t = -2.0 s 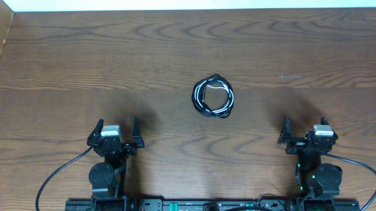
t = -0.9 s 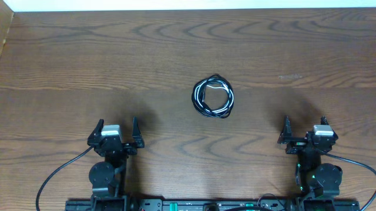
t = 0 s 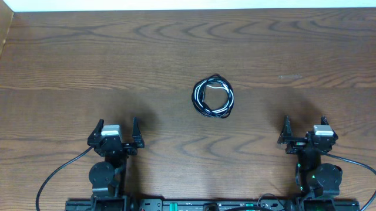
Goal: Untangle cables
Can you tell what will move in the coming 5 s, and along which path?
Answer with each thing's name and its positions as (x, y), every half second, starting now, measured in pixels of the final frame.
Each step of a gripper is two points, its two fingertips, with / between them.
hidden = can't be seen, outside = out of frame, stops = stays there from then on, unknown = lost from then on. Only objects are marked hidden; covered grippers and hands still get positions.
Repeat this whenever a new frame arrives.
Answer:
robot's left gripper: (104, 120)/(135, 119) (104, 120)/(135, 119) (104, 120)/(135, 119) (104, 120)/(135, 119) (103, 121)/(134, 118) (106, 123)/(139, 125) (87, 116)/(128, 120) (92, 118)/(132, 125) (98, 117)/(131, 122) (107, 90)/(139, 97) (131, 73)/(158, 77)
robot's right gripper: (286, 117)/(320, 117) (286, 117)/(320, 117) (286, 117)/(320, 117) (286, 117)/(320, 117) (286, 117)/(320, 117) (286, 117)/(320, 117) (285, 117)/(319, 117) (294, 128)/(332, 126) (302, 127)/(345, 117) (286, 79)/(324, 68) (282, 63)/(317, 54)

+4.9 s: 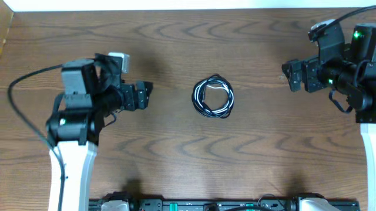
white cable: (214, 97) (214, 97) (214, 97) (214, 97) (214, 97) (214, 97) (214, 97) (214, 96) (207, 87) (203, 82) (205, 83)
long black cable: (213, 96) (213, 96) (213, 96) (213, 96) (213, 96) (213, 96) (213, 96) (213, 96) (208, 87) (205, 80) (209, 79)
short black cable: (213, 97) (213, 97) (213, 97) (213, 97) (213, 97) (213, 97) (213, 97) (213, 96) (207, 87) (202, 69) (198, 66)
robot's left gripper: (127, 79)/(153, 83) (153, 58)/(180, 70) (188, 65)/(211, 77) (189, 71)/(212, 83) (196, 66)/(219, 77) (195, 71)/(217, 79) (199, 72)/(214, 77) (207, 77)/(208, 78) (207, 51)/(208, 51) (194, 31)/(195, 32) (167, 39)/(169, 40)
robot's right gripper: (282, 65)/(318, 53) (275, 62)/(307, 57) (268, 67)/(296, 56) (262, 83)/(288, 77) (251, 94)/(275, 87) (244, 97)/(269, 89) (244, 99)/(269, 91) (246, 99)/(271, 91) (248, 95)/(274, 88) (229, 100)/(249, 92) (225, 92)/(248, 89)

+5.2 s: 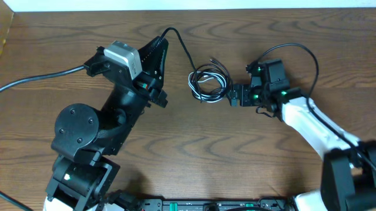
white cable: (207, 86) (206, 87) (219, 80) (256, 88) (310, 106) (284, 107) (281, 105) (283, 104) (285, 101) stops
long black cable: (212, 80) (211, 80) (229, 69) (266, 75) (316, 94) (267, 85) (249, 88) (247, 88) (250, 87) stops
short black cable: (197, 69) (197, 72) (206, 72) (239, 86) (288, 109) (260, 115) (257, 120) (257, 120) (259, 118) stops
robot's left gripper: (164, 40)/(165, 41) (165, 45)/(167, 46) (163, 59)/(165, 60) (169, 54)/(189, 59) (174, 55)/(198, 62) (123, 52)/(151, 53) (123, 56)/(151, 57) (130, 61)/(157, 63) (133, 63)/(159, 66) stops
robot's right gripper: (227, 94)/(250, 94) (223, 102)/(228, 102) (226, 80)/(226, 80) (336, 36)/(336, 36) (295, 38)/(295, 38) (214, 57)/(214, 57) (231, 74)/(260, 66) (247, 96)/(268, 96) (267, 102)/(289, 106) (252, 99)/(252, 99) (254, 97)/(266, 98)

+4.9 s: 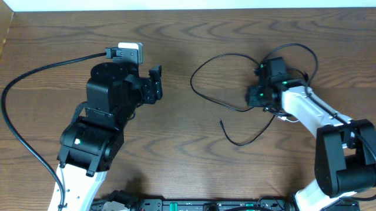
white cable: (284, 101) (284, 98) (283, 98) (266, 95) (233, 82) (228, 63) (229, 70) (227, 71) (228, 74) (229, 77) (226, 85)
long black cable: (250, 87) (254, 86) (253, 84) (241, 76) (221, 62) (222, 55) (223, 61) (222, 63) (222, 67) (221, 71) (218, 73)
short black cable: (259, 118) (263, 118) (260, 120) (245, 116) (222, 100) (224, 79) (235, 93) (236, 95) (236, 98) (235, 101) (237, 103)
robot's left gripper: (134, 64)/(160, 67) (134, 64)/(160, 67) (134, 64)/(160, 67) (134, 64)/(160, 67) (135, 66)/(161, 69) (160, 56)/(184, 62) (189, 49)/(209, 60) (199, 46)/(218, 58) (209, 33)/(220, 43) (215, 35)/(216, 36) (197, 29)/(198, 29)
robot's right gripper: (246, 98)/(258, 99) (268, 97)/(286, 98) (274, 98)/(283, 99) (244, 95)/(244, 95) (229, 63)/(229, 63) (238, 22)/(238, 22) (238, 21)/(238, 21) (234, 24)/(234, 24) (234, 31)/(234, 31) (234, 34)/(234, 34) (274, 30)/(274, 30)

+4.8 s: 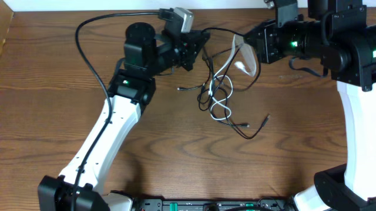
white cable: (229, 79) (222, 95) (219, 98) (216, 98) (212, 96) (207, 96) (207, 95) (215, 94) (223, 92) (192, 105) (168, 115)
long black cable: (221, 73) (213, 72) (208, 72) (203, 73) (200, 74) (196, 76) (195, 76) (196, 76) (180, 70) (144, 77) (131, 89)
short black cable: (235, 103) (240, 103) (240, 103) (238, 104) (236, 101) (233, 99) (231, 99) (233, 101) (235, 101) (221, 103) (213, 109)
robot's left gripper: (207, 33)/(208, 33) (192, 29)/(193, 29) (186, 31)/(187, 32) (185, 31)/(187, 32) (185, 32)/(186, 33) (181, 36)/(182, 37) (181, 37)/(183, 38) (178, 38)/(179, 39) (141, 25)/(142, 26) (60, 21)/(62, 21) (75, 26)/(77, 26)
robot's right gripper: (248, 37)/(248, 37) (279, 37)/(289, 36) (247, 68)/(254, 68) (227, 78)/(235, 77) (215, 70)/(228, 67) (203, 68)/(216, 63) (200, 63)/(200, 63) (224, 76)/(224, 76) (289, 76)/(289, 76) (335, 86)/(335, 86) (281, 76)/(287, 77)

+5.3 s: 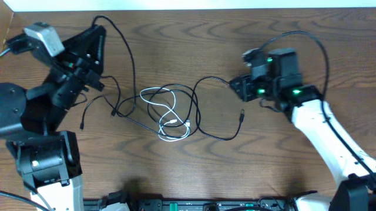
white cable: (167, 115) (168, 117) (166, 118) (166, 118) (166, 117) (166, 117) (165, 117) (177, 107) (207, 82) (237, 57) (256, 42)
long black cable: (135, 94) (144, 97) (152, 107) (152, 108) (152, 108) (152, 108) (152, 108) (155, 107) (163, 103) (170, 100) (175, 98)
short black cable: (215, 113) (215, 113) (215, 113) (215, 113) (215, 113) (215, 113) (214, 113) (216, 111) (222, 108) (227, 106) (231, 104)
robot's left gripper: (99, 28)/(101, 28) (133, 36)/(135, 37) (141, 61)/(143, 61) (141, 63)/(142, 63) (141, 64)/(142, 64) (140, 66)/(141, 67) (140, 67)/(141, 68) (140, 67)/(141, 68) (140, 67)/(141, 68) (141, 66)/(144, 67) (142, 64)/(145, 65)
robot's right gripper: (233, 82)/(240, 80) (184, 103)/(191, 96) (173, 106)/(180, 98) (166, 112)/(173, 103) (166, 115)/(173, 106) (163, 113)/(171, 102) (161, 118)/(169, 107) (161, 117)/(161, 117) (179, 90)/(179, 90) (250, 26)/(250, 26) outside

